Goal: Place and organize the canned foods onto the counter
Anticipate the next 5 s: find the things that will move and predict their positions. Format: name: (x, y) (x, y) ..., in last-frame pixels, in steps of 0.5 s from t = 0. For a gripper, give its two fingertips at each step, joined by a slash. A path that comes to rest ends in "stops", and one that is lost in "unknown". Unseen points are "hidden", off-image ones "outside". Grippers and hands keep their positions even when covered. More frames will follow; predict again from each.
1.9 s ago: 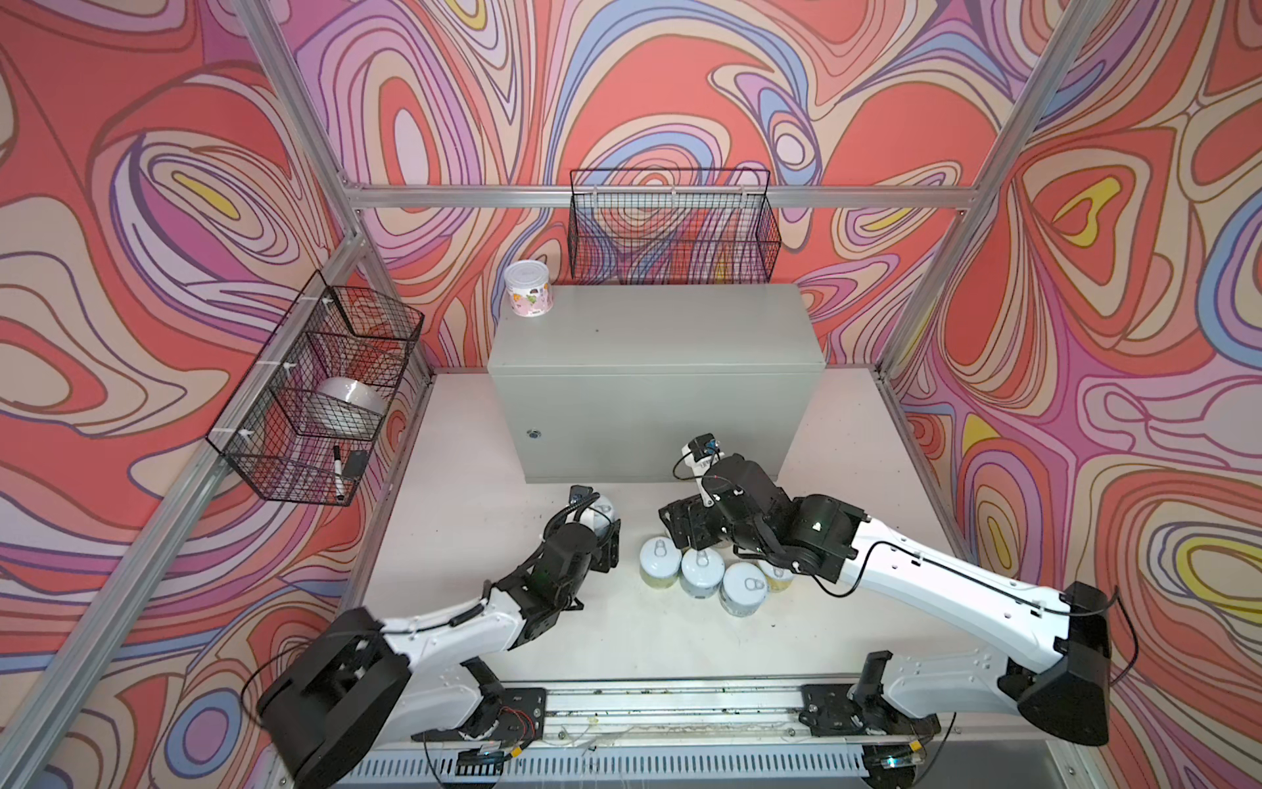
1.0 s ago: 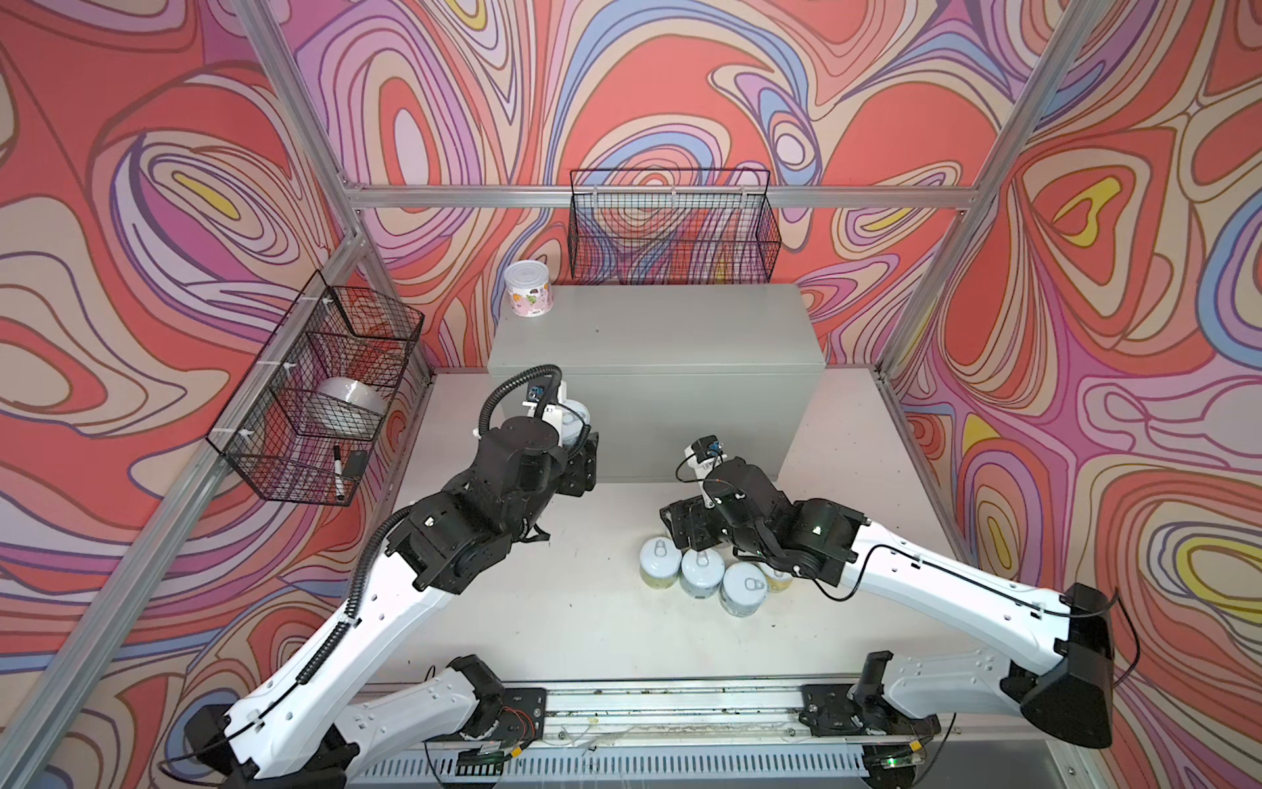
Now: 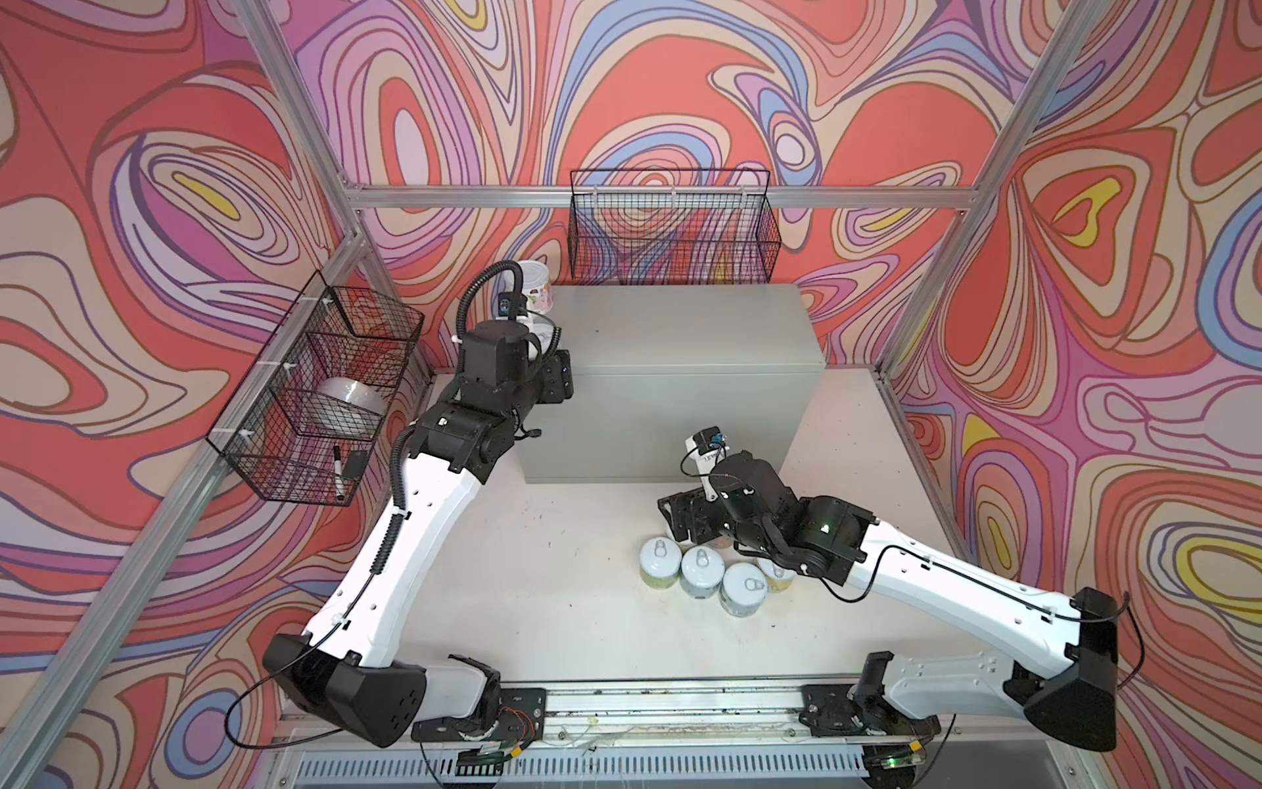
robot's left gripper: (521, 356)/(566, 355) (513, 337)/(558, 337) (504, 336)/(549, 335) (506, 334)/(550, 333) (502, 332)/(545, 331) (501, 331)/(545, 330) (490, 325)/(550, 323) (483, 309)/(546, 307) (444, 289)/(516, 282) (457, 377)/(520, 369) (514, 456)/(571, 456)
robot's right gripper: (660, 503)/(702, 488) (656, 502)/(698, 486) (654, 500)/(696, 484) (653, 498)/(695, 483) (652, 498)/(695, 483) (652, 498)/(695, 483) (655, 495)/(698, 480) (658, 492)/(702, 477) (668, 489)/(712, 475) (677, 509)/(717, 497) (690, 581)/(732, 563)

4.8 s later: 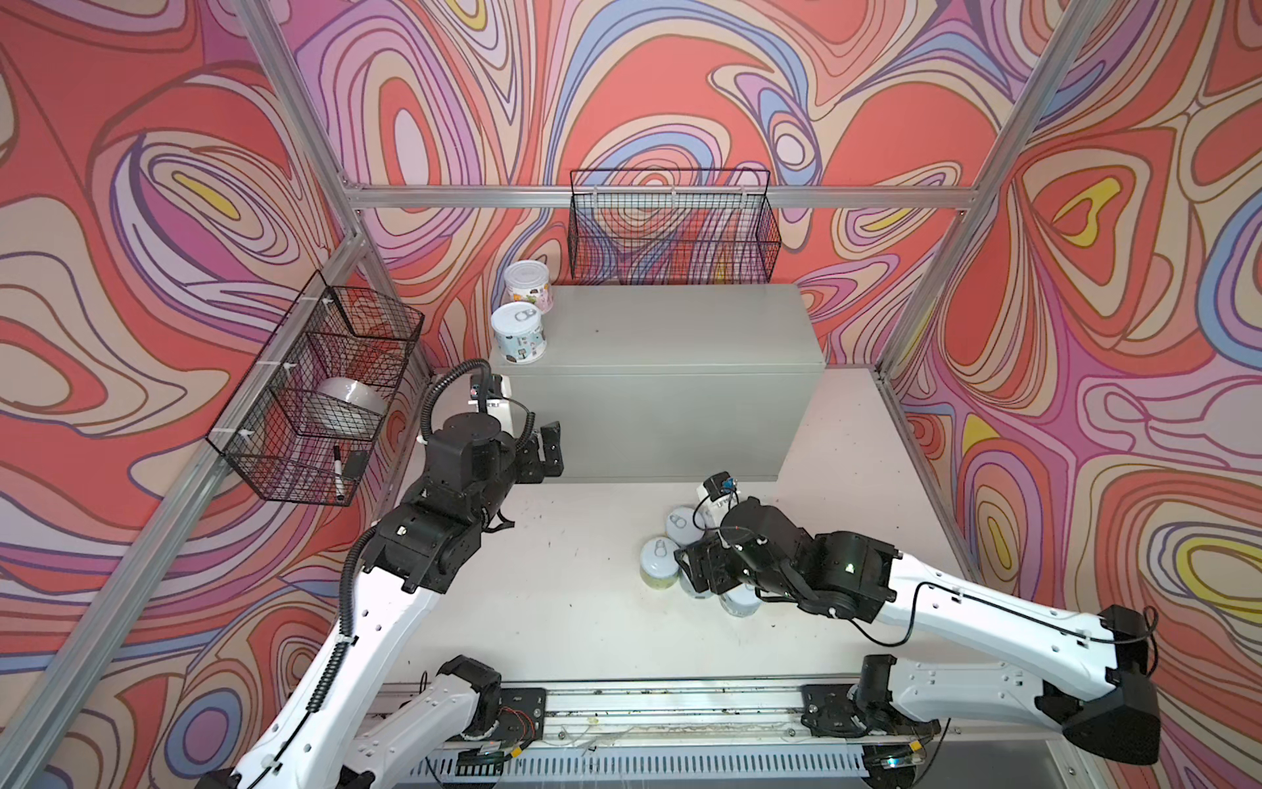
robot's left gripper: (495, 427)/(557, 425) (526, 464)/(582, 468) (546, 466)/(599, 472) (552, 462)/(604, 468) (552, 469)/(604, 475) (556, 489)/(606, 495) stops
robot's right gripper: (676, 554)/(716, 537) (718, 612)/(764, 597) (747, 610)/(798, 605) (715, 625)/(766, 615) (727, 623)/(776, 617) (719, 609)/(767, 604) (706, 595)/(751, 588) stops

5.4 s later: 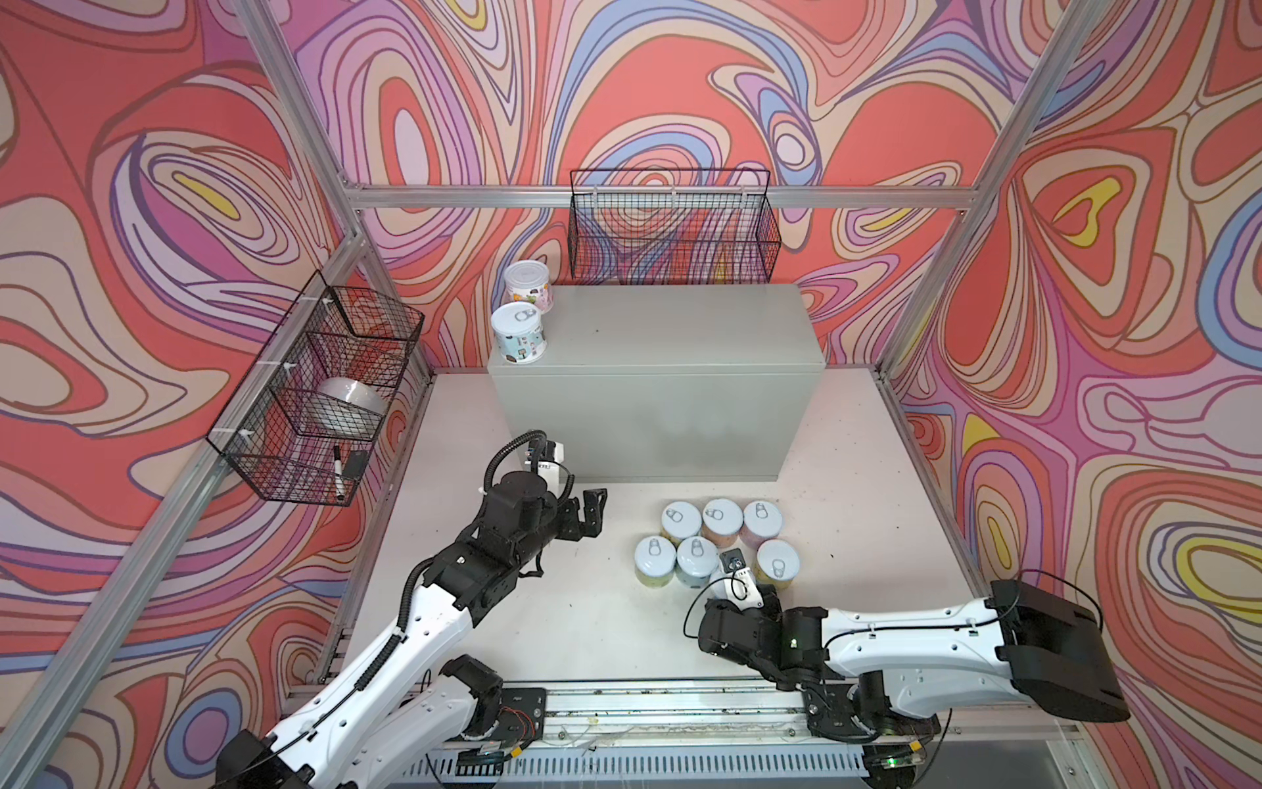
light teal patterned can: (730, 586) (718, 568) (686, 491) (651, 383) (625, 335) (608, 324) (603, 321) stops
robot's right gripper: (711, 601)/(748, 589) (690, 577)/(728, 563) (664, 512)/(708, 491) (624, 399)/(673, 374) (602, 344)/(645, 325) (583, 340)/(620, 325) (575, 332)/(612, 319) (576, 333)/(613, 320) (576, 332)/(613, 319) (577, 332)/(614, 319) (571, 326)/(619, 308)

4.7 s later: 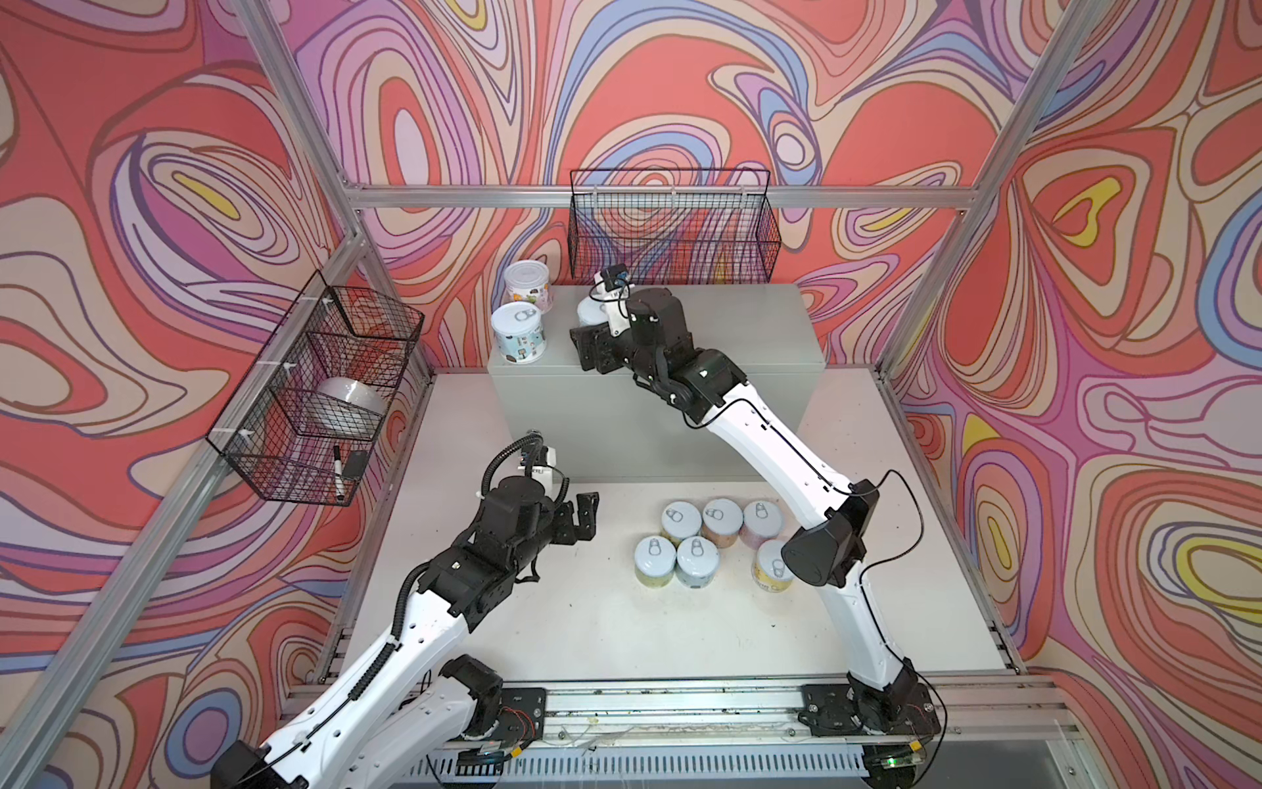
light teal patterned can: (597, 322) (597, 323) (601, 323) (601, 323) (592, 316) (582, 302) (578, 295) stops
robot's left gripper: (547, 494)/(597, 496) (546, 494)/(596, 496) (546, 495)/(596, 496) (547, 495)/(597, 497) (547, 495)/(597, 497) (547, 495)/(597, 497) (548, 496)/(598, 498) (549, 498)/(599, 501) (548, 496)/(599, 498) (578, 519)/(628, 530) (584, 557)/(631, 575)
robot's right gripper: (573, 332)/(617, 316) (571, 320)/(619, 303) (612, 282)/(641, 273) (617, 334)/(625, 331) (595, 341)/(602, 338) (581, 326)/(589, 324) (575, 319)/(583, 316) (574, 310)/(583, 307) (596, 309)/(607, 305) (675, 336)/(706, 325) (707, 426)/(744, 413)

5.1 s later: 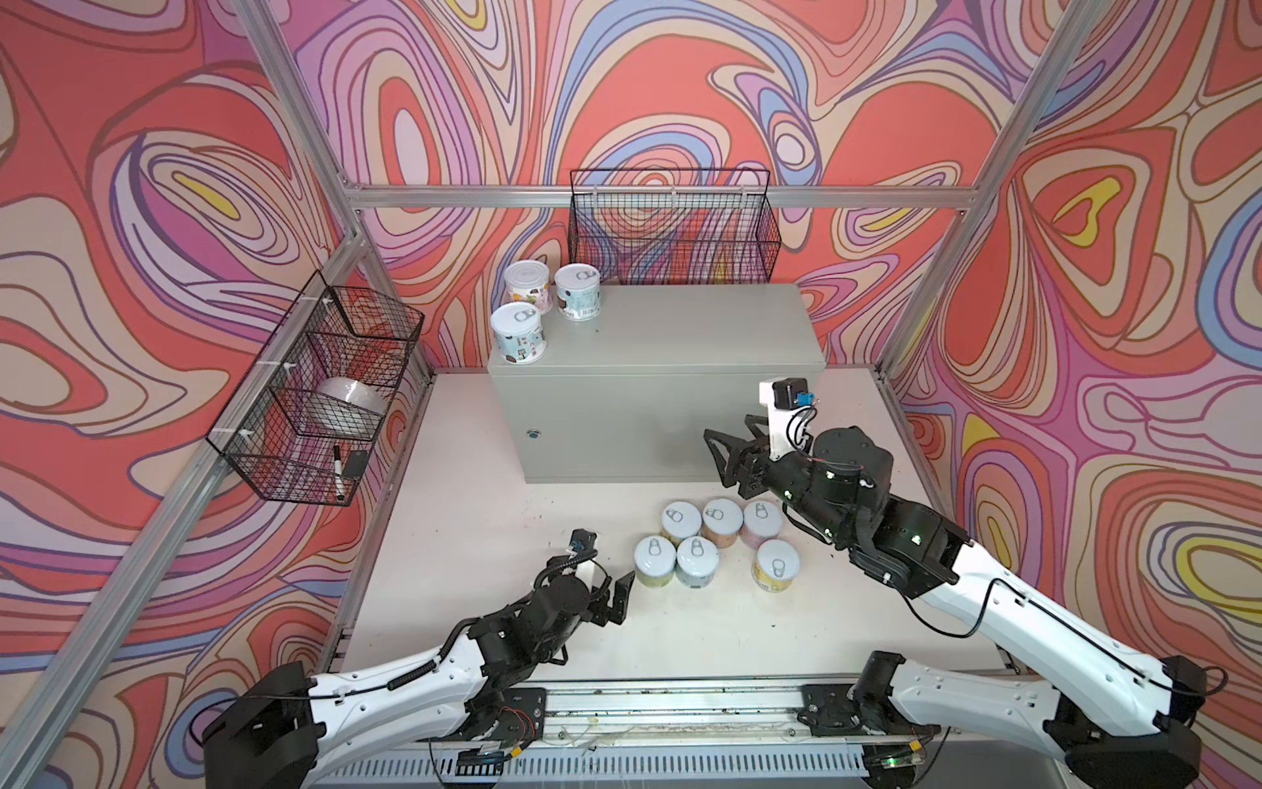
yellow can: (777, 566) (777, 566) hidden (777, 566) (777, 566) (777, 564) (774, 556) (770, 547) (792, 504) (807, 479) (807, 479)
pink can: (761, 523) hidden (761, 523) (761, 523) (761, 523) (761, 523) (759, 517) (758, 511) (744, 498) (735, 491) (735, 491)
robot's right gripper: (706, 433)/(744, 420) (708, 520)/(748, 505) (774, 549)/(826, 558) (759, 575)/(811, 585) (756, 572)/(808, 583) (749, 562)/(799, 574) (749, 565)/(798, 576) (756, 560)/(784, 567) (762, 561)/(776, 564) (763, 554)/(786, 559) (784, 489)/(819, 505)

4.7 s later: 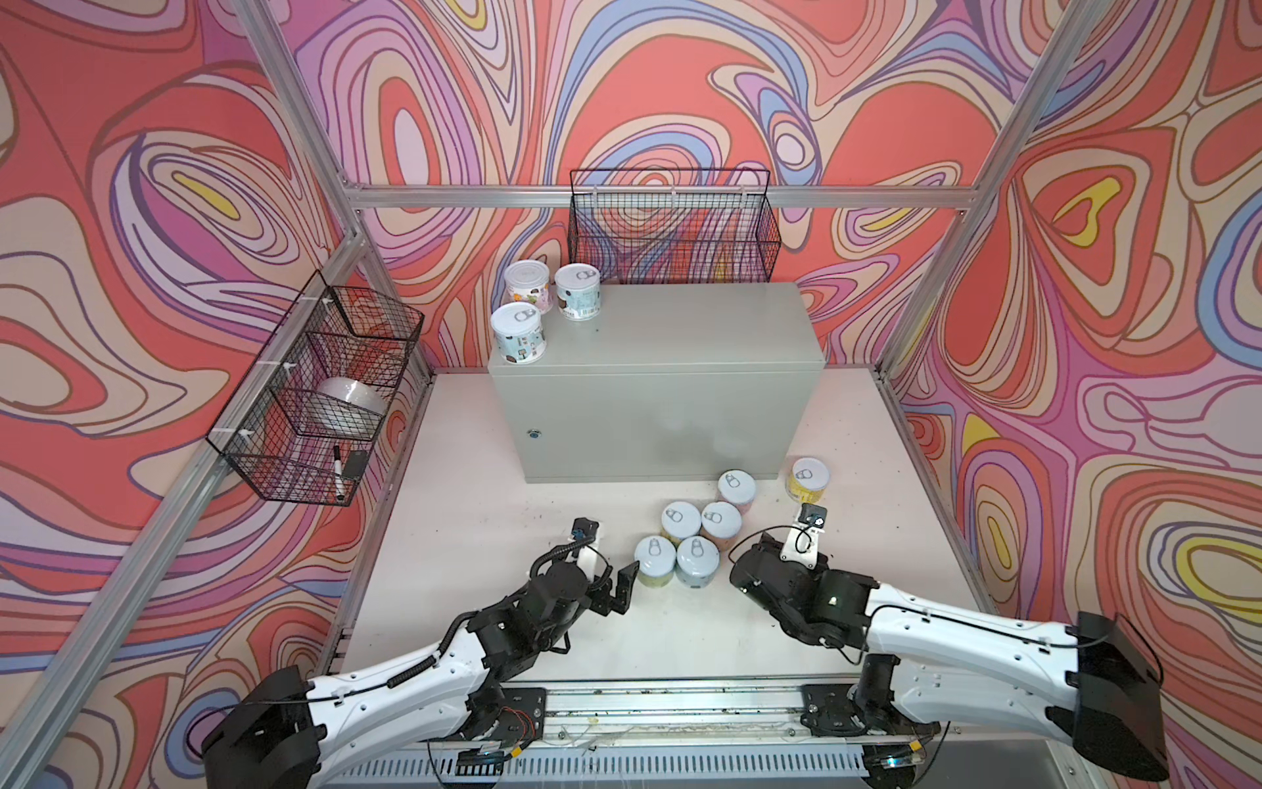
robot's right gripper: (764, 535)/(798, 545) (813, 468)/(846, 490) (826, 456)/(850, 490) (814, 444)/(845, 479) (807, 463)/(840, 494) (800, 449)/(833, 479) (782, 480)/(817, 504) (795, 478)/(833, 501) (798, 475)/(837, 497) (797, 481)/(830, 499) (790, 496)/(824, 513)

